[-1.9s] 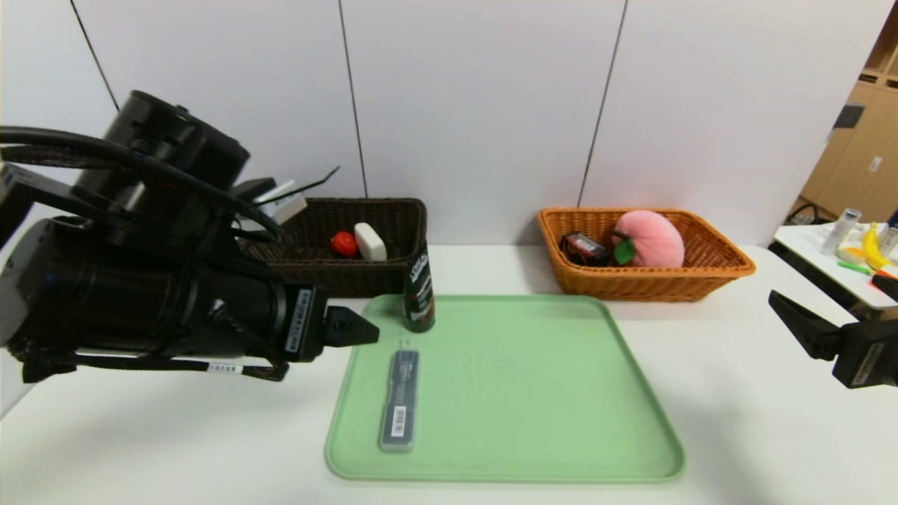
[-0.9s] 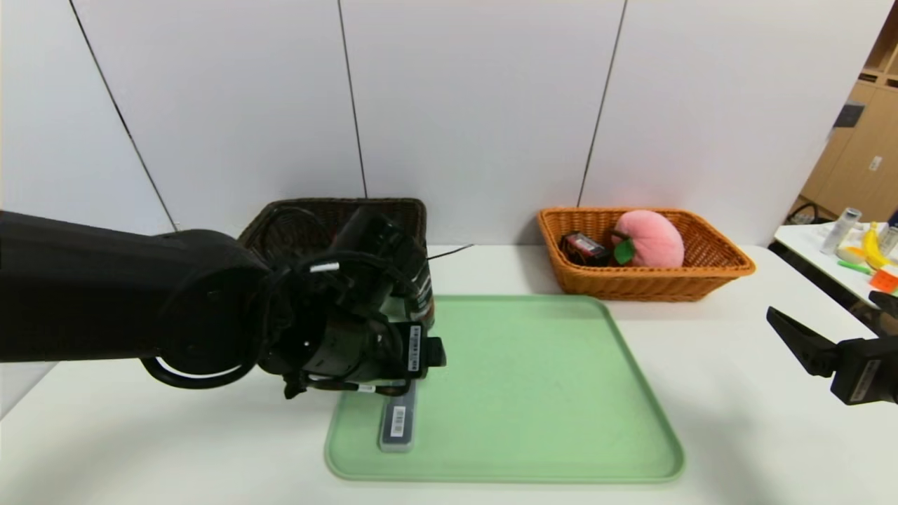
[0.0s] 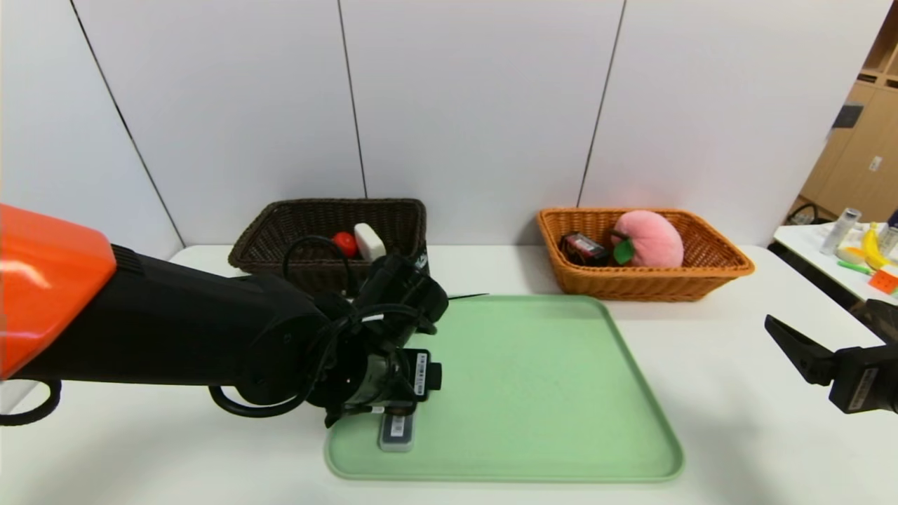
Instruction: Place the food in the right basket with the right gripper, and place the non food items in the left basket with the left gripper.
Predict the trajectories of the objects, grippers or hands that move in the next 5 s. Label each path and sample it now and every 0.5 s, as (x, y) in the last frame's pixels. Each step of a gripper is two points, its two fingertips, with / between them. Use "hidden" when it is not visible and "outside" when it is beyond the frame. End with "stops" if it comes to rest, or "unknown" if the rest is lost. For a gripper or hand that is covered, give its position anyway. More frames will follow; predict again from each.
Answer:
grey plastic compass case: (401, 398) (401, 398) (401, 398) (401, 398) (396, 397) (381, 347) (345, 231) (310, 198) (299, 213) (305, 233) (312, 254)
robot's left gripper: (364, 378)/(432, 381) (369, 384)/(437, 390) (366, 389)/(434, 395) (375, 389)/(420, 393) (390, 403)/(412, 407) (382, 340)/(405, 345) (333, 206)/(354, 210) (311, 192)/(329, 195) (289, 206)/(306, 208) (281, 204)/(313, 208) (273, 199)/(321, 204)

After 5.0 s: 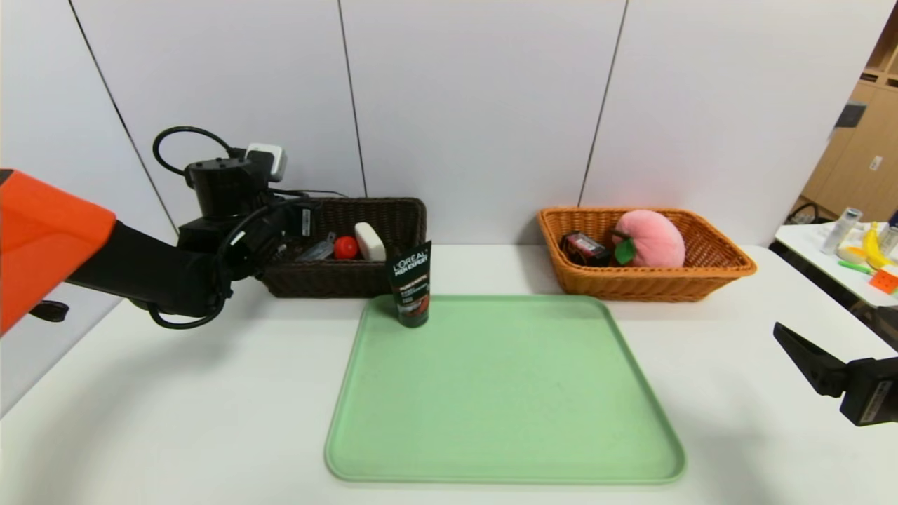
robot's left gripper: (273, 199)/(321, 204) (318, 208)/(377, 210) (346, 261)/(408, 275) (359, 284)/(418, 302) (369, 299)/(426, 316) (383, 292)/(439, 307) (391, 289)/(445, 305) (395, 285)/(448, 299) (408, 285)/(431, 291) (409, 289)/(419, 291) (415, 300)/(426, 303)
robot's right gripper: (783, 333)/(879, 319) (784, 334)/(880, 320) (788, 341)/(885, 327) (787, 345)/(884, 330) (786, 348)/(882, 333) (786, 350)/(882, 336) (785, 356)/(880, 341) (785, 356)/(880, 343) (784, 358)/(879, 345) (783, 358)/(876, 346) (777, 358)/(869, 345)

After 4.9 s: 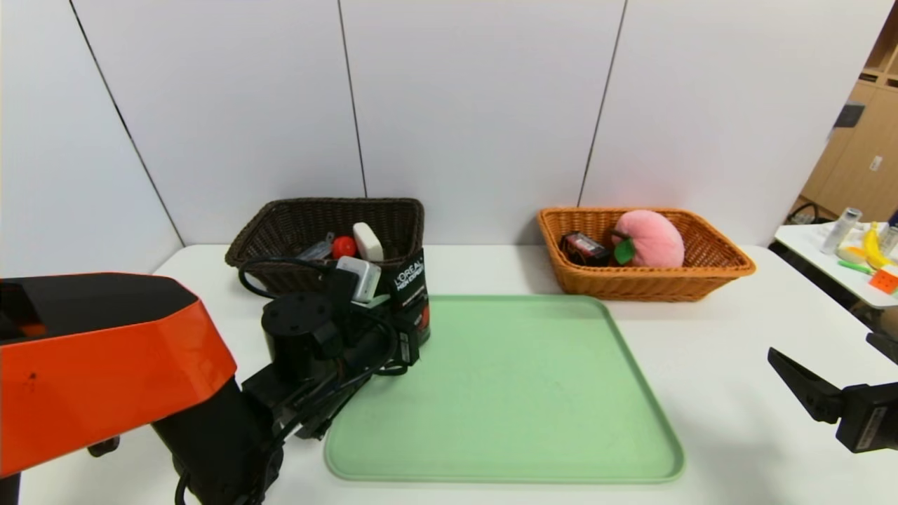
black L'Oreal face wash tube: (410, 302) (400, 242) (352, 199) (316, 182) (312, 215) (311, 237) stops
robot's left gripper: (412, 300)/(422, 303) (403, 246)/(414, 249) (328, 146)/(339, 146) (318, 195)/(328, 198) (317, 213)/(327, 215) (302, 205)/(335, 211) (268, 196)/(319, 204) (137, 275)/(216, 282) (1, 350)/(115, 359) outside/(93, 441) outside/(68, 487)
robot's right gripper: (777, 358)/(870, 345) (777, 360)/(869, 346) (778, 357)/(871, 343) (779, 359)/(872, 345) (780, 361)/(873, 347) (780, 360)/(873, 346) (784, 348)/(878, 334) (828, 325)/outside (889, 403)/outside outside outside

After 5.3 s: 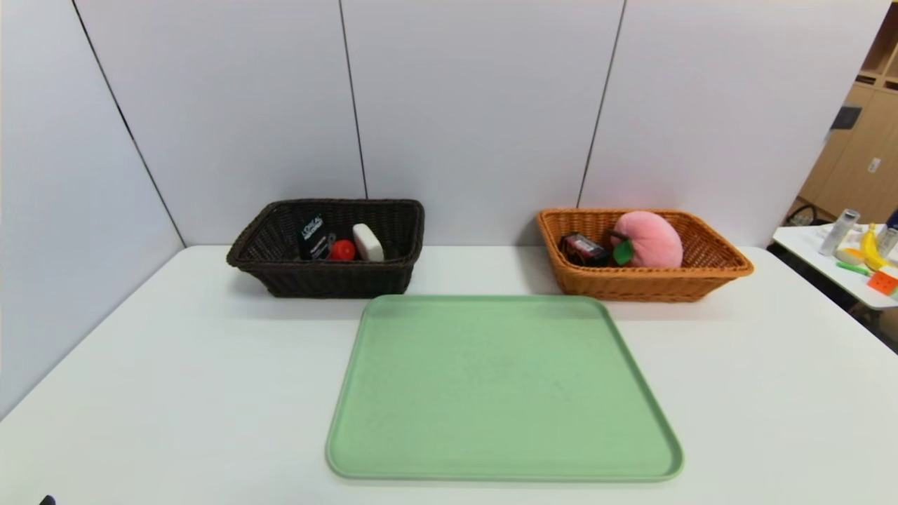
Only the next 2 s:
robot's right gripper: outside outside/(856, 376) outside stops

